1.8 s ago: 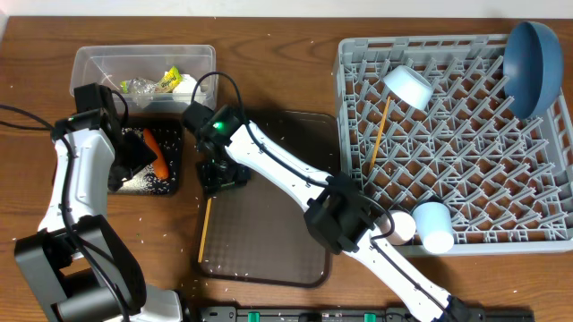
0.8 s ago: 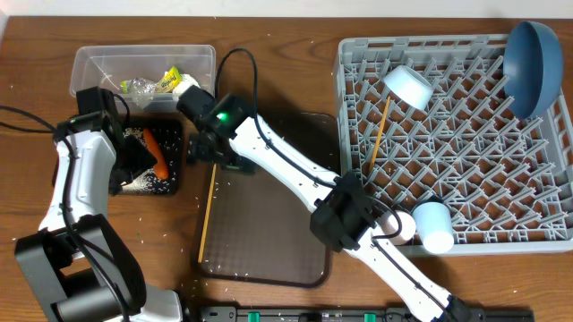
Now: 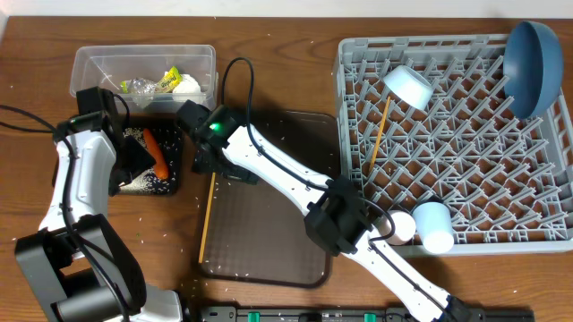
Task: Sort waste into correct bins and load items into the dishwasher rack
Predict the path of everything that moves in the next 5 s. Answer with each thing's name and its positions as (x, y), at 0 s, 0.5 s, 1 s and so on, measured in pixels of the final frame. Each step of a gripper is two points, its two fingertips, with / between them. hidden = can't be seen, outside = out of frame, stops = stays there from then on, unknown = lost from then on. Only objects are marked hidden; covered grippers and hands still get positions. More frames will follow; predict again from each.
wooden chopstick: (208, 209) (213, 219) (214, 220) (214, 220) (214, 220) (214, 220) (214, 220) (224, 232) (249, 225) (263, 219) (276, 198)
robot's right gripper: (210, 170)/(249, 178) (212, 173)/(250, 180) (215, 173)/(254, 175) (210, 194)/(248, 195) (207, 186)/(245, 193) (232, 155)/(268, 145) (225, 164)/(259, 149) (222, 181)/(252, 158) (228, 193)/(256, 169) (249, 202)/(259, 193) (259, 189)/(259, 189)

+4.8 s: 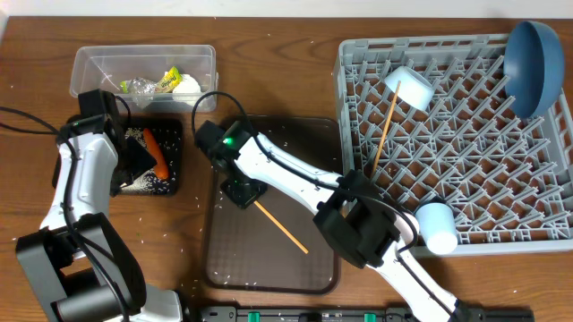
wooden chopstick: (269, 216) (283, 178) (355, 113) (374, 110) (379, 111) (373, 121) (372, 126) stops
robot's right gripper: (253, 198)/(253, 198) (270, 155)/(270, 155) (361, 75)/(361, 75) (382, 86)/(386, 86) (380, 89)/(404, 88) (374, 99)/(395, 99) (367, 94)/(389, 93) (367, 60)/(398, 55) (345, 70)/(390, 57) (380, 80)/(440, 57) (441, 74)/(512, 65)

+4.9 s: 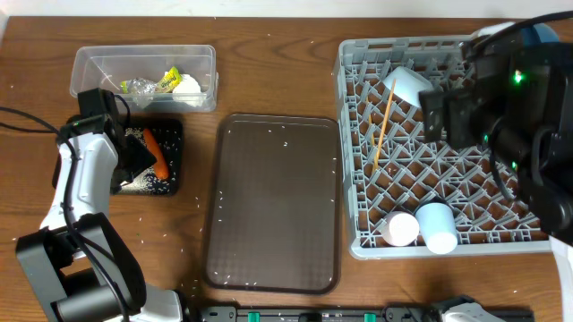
robot's left gripper: (121, 182)/(143, 165) (121, 182)/(144, 165) (121, 182)/(144, 165) (121, 182)/(144, 165) (121, 182)/(144, 165) (121, 182)/(144, 165) (107, 140)/(133, 122) (142, 162)/(171, 156) (152, 185)/(180, 179) stops
robot's right gripper: (425, 90)/(495, 76) (454, 119)/(518, 116) (432, 177)/(484, 179) (430, 180)/(480, 183) stops

